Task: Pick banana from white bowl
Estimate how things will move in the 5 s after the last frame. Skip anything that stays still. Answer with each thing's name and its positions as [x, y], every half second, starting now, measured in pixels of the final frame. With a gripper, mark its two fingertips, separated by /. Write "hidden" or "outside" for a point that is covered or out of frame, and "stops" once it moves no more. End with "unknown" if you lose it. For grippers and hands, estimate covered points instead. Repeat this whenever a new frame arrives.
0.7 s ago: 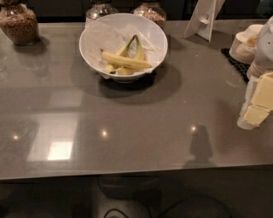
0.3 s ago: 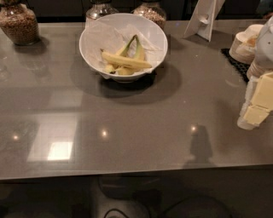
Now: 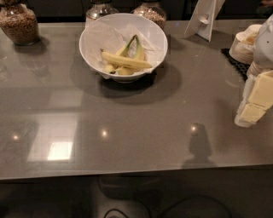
robot gripper with cream fingers: [242, 123]/[238, 46] [212, 105]/[212, 33] [181, 85]/[184, 18] [159, 71]/[164, 7] [156, 71]/[160, 7] [143, 65]/[145, 17] [136, 56]/[137, 30] [132, 53]/[131, 42] [129, 61]/[129, 45] [129, 66]/[129, 45] [131, 68]/[131, 49]

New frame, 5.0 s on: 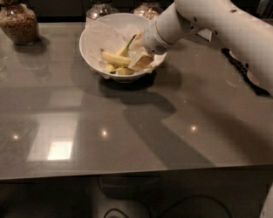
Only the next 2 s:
robot gripper with cream fingers: [131, 68]/[131, 49] [133, 71]/[131, 52] [134, 72]/[133, 55] [135, 70]/[135, 56] [135, 69]/[136, 55]

